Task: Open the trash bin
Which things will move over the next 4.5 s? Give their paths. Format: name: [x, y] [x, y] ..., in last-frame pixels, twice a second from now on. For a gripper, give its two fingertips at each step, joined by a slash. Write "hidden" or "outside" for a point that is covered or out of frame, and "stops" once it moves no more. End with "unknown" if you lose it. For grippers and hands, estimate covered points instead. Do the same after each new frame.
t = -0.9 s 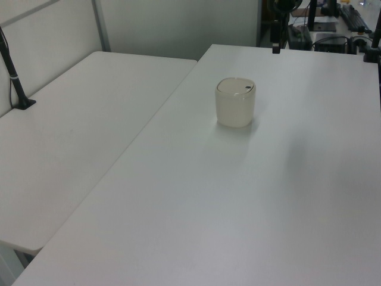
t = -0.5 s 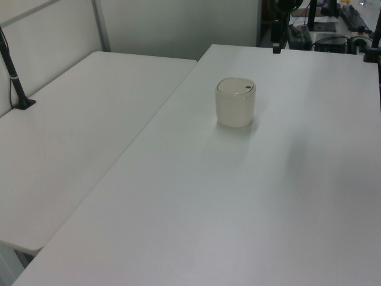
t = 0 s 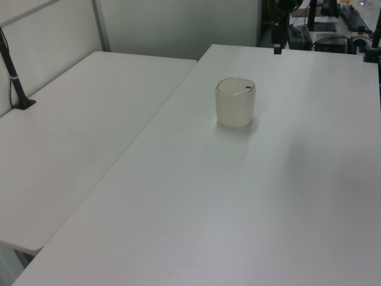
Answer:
cream trash bin lid: [235, 86] [235, 86] [235, 86] [235, 86] [235, 86] [235, 86] [232, 82] [224, 72] stops
gripper: [282, 43]/[278, 54] [276, 53]/[276, 53] [260, 61]/[259, 61] [250, 77]/[250, 77] [246, 85]/[246, 85] [246, 87]/[246, 87] [246, 79]/[246, 79] [267, 51]/[267, 52] [276, 49]/[273, 54] [281, 39]/[273, 51]

